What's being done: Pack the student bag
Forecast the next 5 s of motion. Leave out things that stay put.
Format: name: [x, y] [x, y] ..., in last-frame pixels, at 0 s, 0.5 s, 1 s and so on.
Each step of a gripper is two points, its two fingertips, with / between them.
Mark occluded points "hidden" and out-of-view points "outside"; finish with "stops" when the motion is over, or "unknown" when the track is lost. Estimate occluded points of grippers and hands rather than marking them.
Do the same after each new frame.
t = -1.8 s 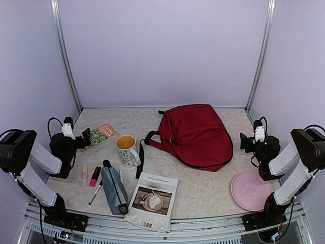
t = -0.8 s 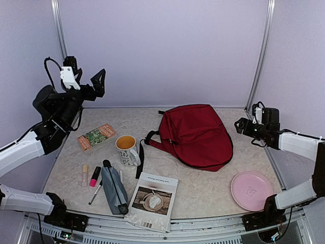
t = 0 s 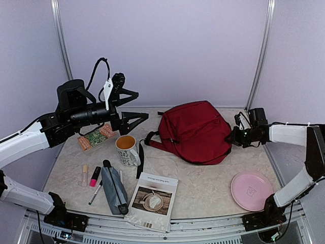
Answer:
red backpack: [193, 133] [222, 114] [219, 119] [219, 107] [218, 104] [213, 119] [215, 135] [198, 138] [180, 140] [183, 152] [185, 157]
robot's left gripper: [138, 95]/[148, 116] [150, 106]/[155, 133] [168, 146]/[166, 176] [183, 141]/[189, 172] [190, 133]/[197, 152] [176, 140]/[176, 140] [179, 137]/[179, 137] [186, 87]/[186, 87] [182, 133]/[182, 133] [169, 159]/[169, 159] [165, 165]/[165, 165]
robot's right gripper: [225, 139]/[225, 139] [228, 88]/[228, 88] [244, 72]/[244, 72] [230, 62]/[230, 62] [236, 53]/[236, 53] [228, 78]/[231, 78] [243, 94]/[260, 94] [241, 78]/[254, 75] [222, 130]/[230, 129] [202, 160]/[205, 160] [190, 173]/[192, 173]

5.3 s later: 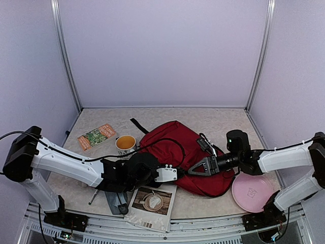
robot's left gripper: [165, 165]/[165, 166] [165, 165]/[165, 166] [165, 165]/[165, 165] [165, 165]/[165, 165] [165, 165]/[165, 165] [165, 165]/[165, 165] [164, 165]/[164, 166] [164, 165]/[164, 166] [164, 166]/[164, 166] [165, 162]/[166, 173] [174, 166]/[173, 190]

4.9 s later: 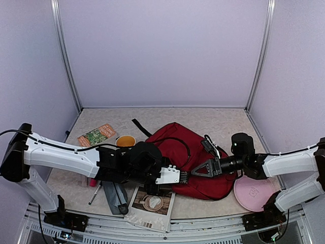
robot's left gripper: [172, 167]/[171, 190] [181, 158]/[186, 169] [183, 173]/[189, 180] [186, 180]/[188, 182] [190, 183]/[190, 184] [190, 184]/[190, 184] [189, 185]/[189, 185] [190, 186]/[190, 186] [188, 182]/[192, 187] [184, 181]/[189, 187] [187, 184]/[188, 185]
robot's right gripper: [192, 173]/[192, 173] [193, 174]/[193, 174] [193, 175]/[193, 175] [193, 176]/[193, 176] [194, 177]/[194, 177] [191, 176]/[192, 176] [187, 179]/[187, 179] [189, 181]/[189, 181] [189, 181]/[189, 181] stops

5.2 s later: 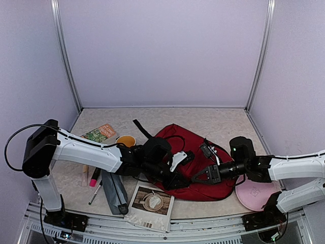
red backpack: [189, 164] [189, 164] [189, 164] [189, 164] [188, 163] [188, 162] [189, 158] [190, 148] [190, 144] [188, 141] [185, 139]
robot's left gripper: [188, 185]/[188, 185] [188, 185]/[188, 185] [187, 185]/[187, 185] [186, 185]/[187, 185] [185, 179]/[189, 191] [171, 171]/[172, 188] [172, 174]/[172, 176] [171, 150]/[171, 151] [168, 141]/[168, 141] [188, 139]/[187, 158] [197, 105]/[202, 110]
robot's right gripper: [192, 179]/[192, 179] [190, 180]/[192, 179] [189, 180]/[189, 179] [188, 182]/[189, 181] [190, 179]/[190, 179] [191, 173]/[191, 173] [196, 161]/[196, 161] [222, 144]/[222, 144] [242, 126]/[242, 126] [225, 98]/[225, 98] [214, 96]/[214, 96]

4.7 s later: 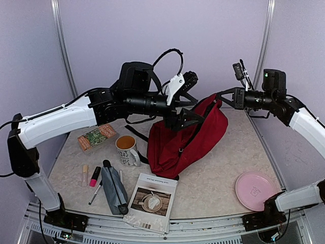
red backpack: [185, 139] [184, 139] [184, 140] [184, 140] [184, 140] [190, 139] [202, 139] [193, 147] [187, 154] [187, 156] [187, 158]
robot's left gripper: [197, 104]/[202, 120] [199, 109]/[204, 114] [202, 114]/[205, 116] [199, 104]/[204, 107] [205, 119]/[206, 121] [207, 121]/[207, 121] [199, 114]/[199, 114] [188, 129]/[191, 151] [193, 98]/[202, 128] [198, 99]/[203, 116] [196, 116]/[198, 122]
robot's right gripper: [217, 95]/[217, 95] [214, 96]/[214, 96] [213, 96]/[213, 96] [213, 97]/[213, 97] [213, 97]/[213, 97] [232, 97]/[232, 97] [245, 97]/[245, 97] [227, 97]/[227, 97] [220, 105]/[220, 105] [220, 107]/[220, 107] [220, 109]/[220, 109]

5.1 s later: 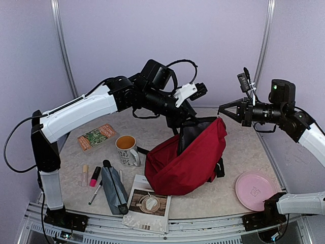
red backpack: [187, 158] [189, 158] [198, 157] [200, 160] [203, 167] [203, 167] [206, 158] [210, 116] [205, 135] stops
robot's left gripper: [195, 116]/[198, 124] [196, 124]/[196, 125] [192, 113]/[192, 114] [188, 114]/[188, 114] [201, 116]/[201, 116] [204, 117]/[204, 117] [183, 95]/[195, 120] [121, 86]/[138, 94] [116, 116]/[132, 120] [133, 154]/[148, 166] [128, 179]/[146, 187]
robot's right gripper: [220, 109]/[220, 109] [221, 108]/[221, 108] [230, 111]/[230, 111] [224, 117]/[224, 117] [216, 126]/[224, 120] [206, 128]/[211, 114] [212, 104]/[212, 104] [215, 70]/[215, 70] [216, 104]/[222, 104] [198, 138]/[206, 136] [163, 195]/[176, 192]

